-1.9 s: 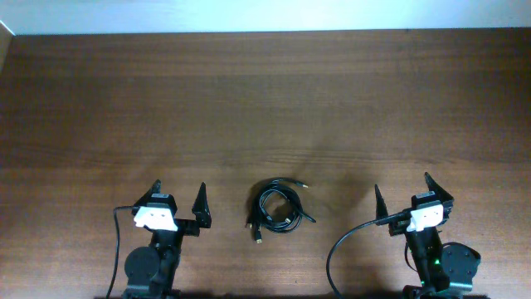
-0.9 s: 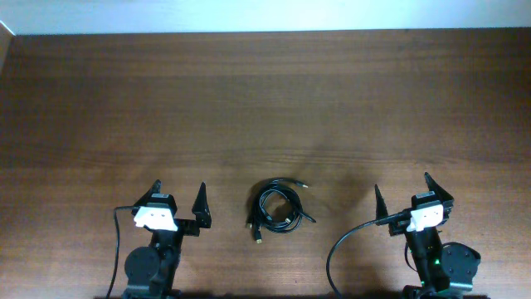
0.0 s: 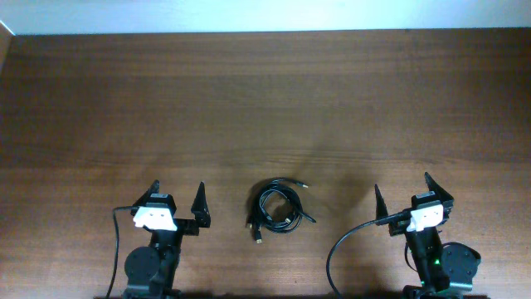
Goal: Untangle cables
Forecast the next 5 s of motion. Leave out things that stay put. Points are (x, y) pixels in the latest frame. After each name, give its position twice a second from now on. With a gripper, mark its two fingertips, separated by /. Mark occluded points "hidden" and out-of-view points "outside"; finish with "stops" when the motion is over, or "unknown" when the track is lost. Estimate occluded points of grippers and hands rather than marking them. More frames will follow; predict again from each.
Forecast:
robot's left gripper: (159, 181)/(202, 182) (160, 181)/(202, 183) (162, 182)/(204, 184) (166, 178)/(207, 179) (181, 169)/(219, 172) (189, 166)/(227, 174) (211, 163)/(243, 178) (229, 171)/(259, 193) (229, 184)/(259, 204) (239, 189)/(268, 212) (251, 185)/(279, 207)

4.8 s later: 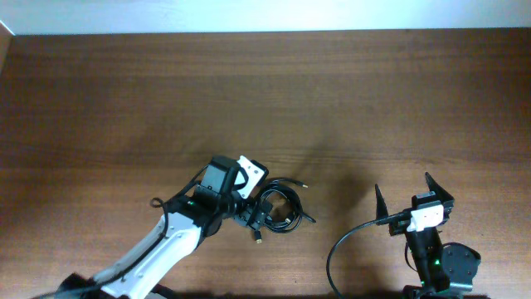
black cable bundle: (278, 208) (278, 208) (275, 213) (277, 206) (297, 171) (306, 177) (300, 163) (293, 150) (294, 152) (301, 164) (307, 175)
robot's left gripper: (241, 185)/(272, 207) (252, 187)/(278, 207) (258, 193)/(270, 202) (266, 190)/(266, 190) (278, 148)/(279, 149) (305, 159)/(305, 160) (326, 178)/(326, 178) (272, 128)/(273, 129) (266, 126)/(266, 126) (299, 144)/(299, 145) (305, 165)/(305, 166)
robot's right gripper: (377, 185)/(422, 174) (377, 185)/(422, 174) (377, 185)/(422, 174) (377, 185)/(422, 174) (377, 185)/(422, 174) (377, 185)/(423, 173) (369, 191)/(404, 176) (367, 185)/(396, 185) (351, 177)/(364, 184) (351, 183)/(362, 184) (351, 189)/(357, 185)

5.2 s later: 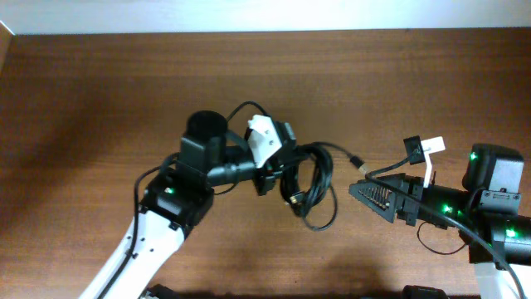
black cable bundle: (309, 180) (335, 171) (335, 185) (331, 180) (320, 179) (310, 178) (305, 180) (322, 191) (338, 195) (339, 180) (335, 182)
robot's left gripper: (306, 154)/(307, 155) (318, 139)/(319, 140) (322, 155)/(323, 155) (315, 150)/(315, 150) (297, 140)/(297, 140) (302, 145)/(303, 146) (301, 157)/(301, 158) (314, 153)/(314, 154) (337, 157)/(337, 158) (342, 149)/(342, 150) (338, 159)/(338, 160)
robot's right gripper: (350, 189)/(357, 185) (351, 190)/(356, 186) (352, 184)/(362, 182) stops

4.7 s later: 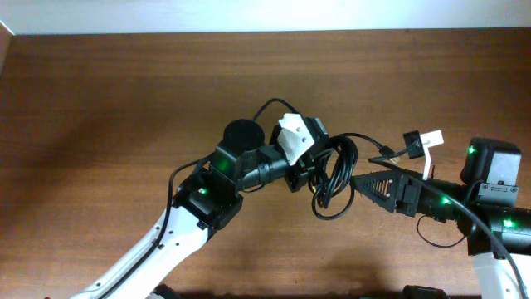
black cable bundle: (335, 173) (335, 189) (351, 183) (342, 171) (327, 154) (339, 167) (350, 178) (359, 186) (347, 185) (330, 184) (329, 193)
robot's left gripper: (336, 143)/(336, 144) (344, 162)/(344, 163) (354, 163)/(354, 163) (336, 157)/(336, 157) (319, 137)/(319, 138) (319, 137)/(319, 137) (348, 178)/(348, 178) (355, 197)/(355, 197) (322, 190)/(322, 190) (314, 168)/(314, 168) (312, 201)/(312, 201)
robot's right gripper: (351, 182)/(355, 181) (351, 181)/(355, 180) (352, 181)/(358, 181) (358, 184)/(371, 188) (356, 185)/(368, 188) (356, 189)/(366, 185) (358, 188)/(374, 186) (361, 192)/(380, 188) (363, 192)/(383, 191) (360, 200)/(378, 194) (361, 207)/(379, 195)

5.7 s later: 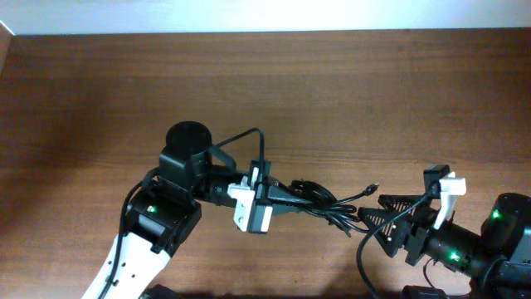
black cable bundle: (327, 205) (326, 224) (340, 215) (353, 207) (355, 202) (342, 183) (328, 180) (346, 201) (358, 207) (355, 208) (352, 213)
robot's left gripper: (313, 206)/(313, 206) (308, 226)/(308, 226) (318, 186)/(318, 186) (336, 199)/(336, 199) (349, 206)/(349, 206) (328, 182)/(328, 182) (314, 171)/(314, 171) (343, 203)/(343, 203) (351, 166)/(350, 230) (306, 152)/(319, 210) (333, 166)/(329, 224)
robot's right gripper: (360, 210)/(377, 198) (359, 213)/(377, 201) (359, 214)/(377, 202) (359, 214)/(378, 202) (368, 204)/(392, 198) (377, 201)/(401, 203) (359, 211)/(382, 193) (353, 227)/(370, 194) (363, 208)/(364, 206) (362, 209)/(363, 208) (359, 215)/(359, 215)

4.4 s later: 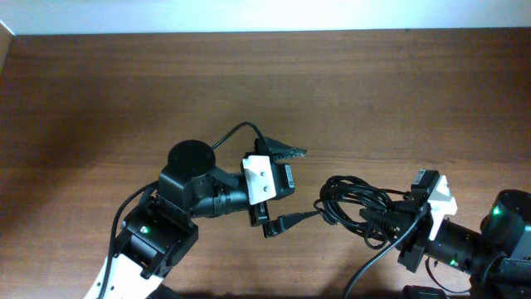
black cable bundle: (356, 207) (352, 212) (352, 217) (355, 220) (345, 203) (320, 188) (331, 204) (340, 203) (325, 180) (317, 174) (311, 186)
robot's left gripper: (306, 153)/(318, 211) (332, 165)/(329, 224) (355, 182)/(341, 243) (352, 202)/(351, 209) (335, 175)/(335, 180) (303, 177)/(301, 183) (324, 193)/(323, 199) (326, 193)/(324, 198) (305, 167)/(304, 173) (302, 155)/(301, 160) (297, 181)/(296, 186)
robot's right gripper: (364, 207)/(364, 206) (359, 215)/(359, 215) (358, 219)/(358, 218) (357, 222)/(359, 217) (352, 224)/(378, 194) (361, 207)/(392, 194) (358, 210)/(387, 196) (372, 210)/(409, 212) (370, 212)/(405, 220) (367, 210)/(400, 224) (359, 207)/(390, 205)

